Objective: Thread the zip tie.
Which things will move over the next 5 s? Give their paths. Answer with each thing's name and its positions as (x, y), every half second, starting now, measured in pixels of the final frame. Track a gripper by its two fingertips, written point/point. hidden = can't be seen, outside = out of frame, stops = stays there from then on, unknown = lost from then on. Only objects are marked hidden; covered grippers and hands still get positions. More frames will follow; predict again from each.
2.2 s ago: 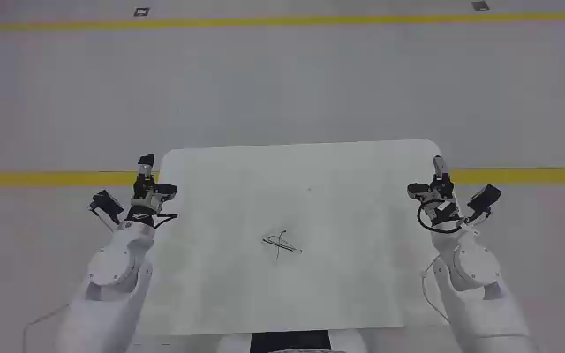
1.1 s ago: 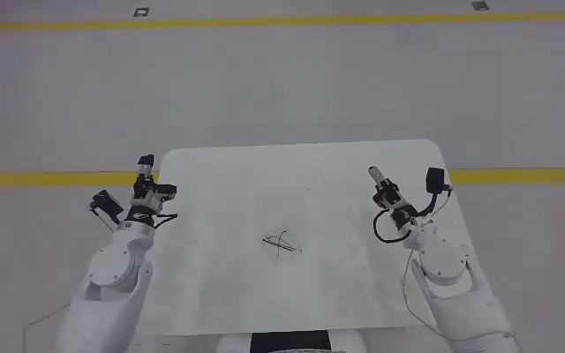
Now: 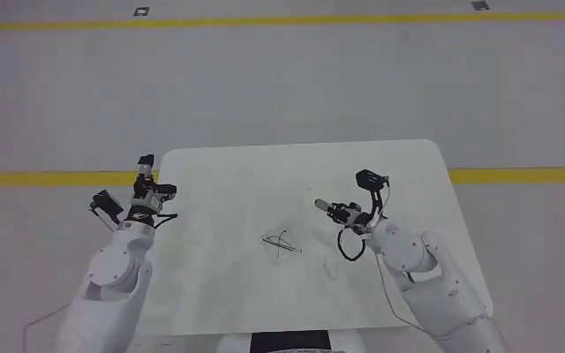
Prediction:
robot's right gripper: (314, 201)/(348, 211) (292, 225)/(331, 223) (274, 238)/(315, 226) (273, 249)/(315, 233) (255, 258)/(294, 230) (253, 260)/(291, 229) (258, 261)/(296, 229) (256, 264)/(292, 231) (263, 258)/(295, 225) (275, 248)/(283, 240) (270, 248)/(285, 237)

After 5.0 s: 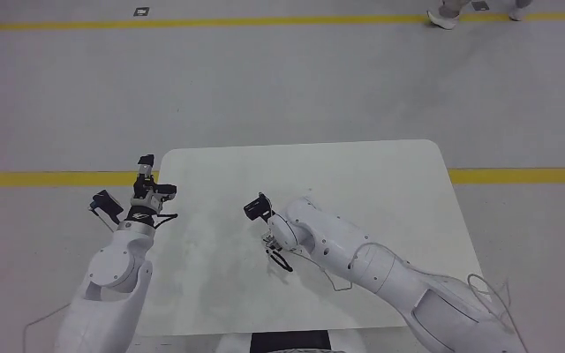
robot's right gripper: (270, 248)/(285, 237) (271, 247)/(282, 240) (274, 244)/(280, 240) (274, 244)/(280, 240) (272, 245)/(282, 240) (276, 245)/(277, 244) (276, 245)/(277, 244) (276, 249)/(276, 249) (272, 252)/(273, 252) (268, 253)/(269, 253) (269, 255)/(269, 255)

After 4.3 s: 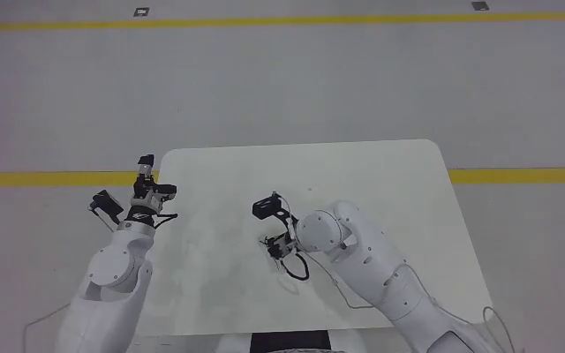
black zip tie: (271, 252) (268, 248) (265, 244) (258, 233) (247, 213) (238, 203) (218, 180) (217, 171) (214, 176) (215, 182) (216, 184)
robot's left gripper: (169, 187)/(148, 156) (169, 187)/(148, 156) (169, 187)/(148, 156) (169, 187)/(148, 156) (177, 183)/(164, 160) (185, 179)/(171, 163) (185, 186)/(169, 170) (198, 194)/(178, 177) (205, 195)/(185, 177) (208, 196)/(190, 178) (209, 198)/(195, 179)
robot's right gripper: (268, 253)/(268, 252) (271, 255)/(272, 255) (266, 249)/(267, 249) (260, 240)/(261, 240) (247, 216)/(248, 216) (239, 200)/(239, 200) (218, 180)/(218, 180) (218, 165)/(218, 165) (214, 173)/(214, 173) (215, 179)/(215, 179) (216, 180)/(217, 180)

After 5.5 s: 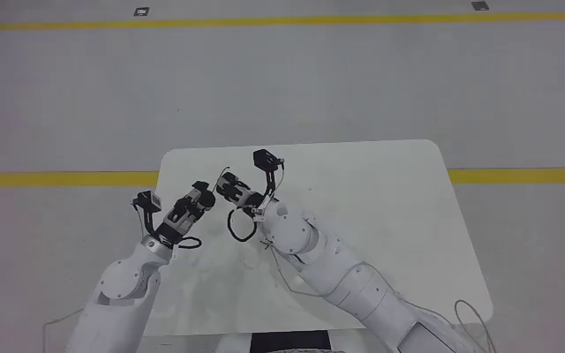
black zip tie: (216, 183) (215, 184) (215, 182) (211, 180) (215, 186) (215, 200) (215, 218) (221, 223) stops
robot's left gripper: (210, 192)/(204, 183) (210, 190)/(207, 184) (210, 187)/(209, 187) (208, 185)/(208, 184) (208, 193)/(208, 193) (208, 196)/(208, 196) (202, 227)/(202, 227) (209, 226)/(209, 226) stops
robot's right gripper: (217, 179)/(217, 179) (215, 179)/(216, 179) (215, 178)/(216, 178) (211, 172)/(230, 181) (220, 168)/(239, 189) (223, 170)/(240, 192) (248, 187)/(256, 210) (255, 192)/(253, 221) (257, 192)/(247, 228) (247, 192)/(236, 221) (239, 209)/(237, 216)

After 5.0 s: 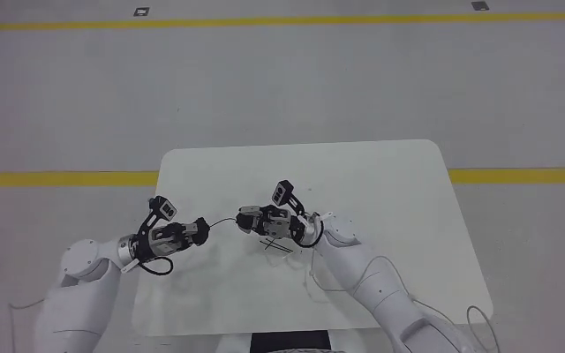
black zip tie: (221, 222) (221, 223) (221, 222) (221, 222) (222, 221) (223, 220) (228, 218) stops
robot's left gripper: (209, 227)/(209, 227) (209, 227)/(209, 227) (209, 227)/(209, 227) (209, 227)/(209, 227) (209, 227)/(209, 227) (209, 227)/(209, 227) (213, 236)/(200, 218) (211, 241)/(191, 215) (220, 242)/(197, 212) (221, 241)/(200, 211) (231, 239)/(212, 207)

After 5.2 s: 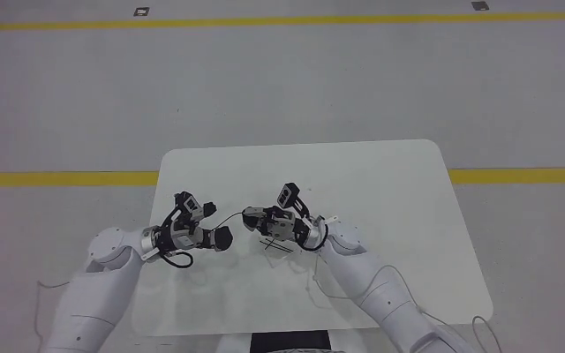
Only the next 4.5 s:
black zip tie: (229, 218) (228, 221) (227, 221) (225, 225) (226, 223) (227, 226) (227, 230) (227, 233) stops
robot's left gripper: (232, 239)/(213, 207) (232, 240)/(218, 211) (235, 233)/(226, 215) (234, 231)/(228, 220) (232, 228)/(227, 219) (235, 231)/(231, 223) (235, 233)/(233, 227) (236, 236)/(233, 230) stops
robot's right gripper: (242, 211)/(242, 212) (240, 213)/(240, 214) (238, 214)/(238, 215) (235, 221)/(235, 222) (239, 221)/(238, 222) (239, 223)/(239, 224) (237, 228)/(237, 229) (235, 231)/(235, 232) stops

